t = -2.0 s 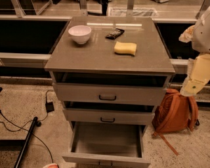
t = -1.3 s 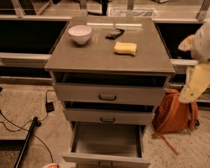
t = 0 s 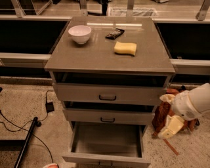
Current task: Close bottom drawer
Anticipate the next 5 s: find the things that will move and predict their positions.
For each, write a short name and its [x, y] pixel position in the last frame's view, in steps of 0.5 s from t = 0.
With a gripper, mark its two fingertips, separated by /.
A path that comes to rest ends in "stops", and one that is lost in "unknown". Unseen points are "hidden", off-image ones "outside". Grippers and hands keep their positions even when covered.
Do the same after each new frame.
white robot gripper with yellow fingers: [160, 98]/[159, 136] [149, 108]/[145, 143] [147, 112]/[143, 145] [143, 113]/[141, 147] [135, 120]/[132, 154] [127, 127]/[124, 161] [122, 130]/[119, 163] [123, 133]/[120, 164] [125, 136]/[122, 165] [123, 140]/[121, 163] [121, 144]/[120, 162]

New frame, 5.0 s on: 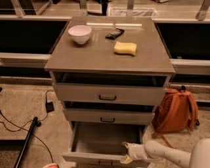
grey drawer with black handle: [107, 144] [107, 141] [107, 138] [107, 137] [107, 135] [107, 135] [107, 135] [107, 135] [107, 134] [107, 133] [107, 131]
white robot gripper with yellow fingers: [121, 144]/[120, 162] [120, 139]/[118, 157] [119, 133]/[117, 152] [119, 134]/[117, 149] [119, 135]/[117, 147] [118, 144]/[117, 151] [118, 153]/[117, 155] [118, 151]/[117, 153] [117, 149]/[117, 151] [117, 148]/[116, 150] [116, 144]/[116, 146]

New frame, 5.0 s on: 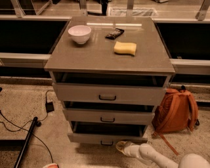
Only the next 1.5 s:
grey drawer with black handle: [107, 131] [108, 129] [108, 127] [108, 126]
white robot gripper with yellow fingers: [116, 144]/[116, 146] [115, 141]/[115, 143] [114, 138]/[114, 140] [114, 137]/[114, 139]

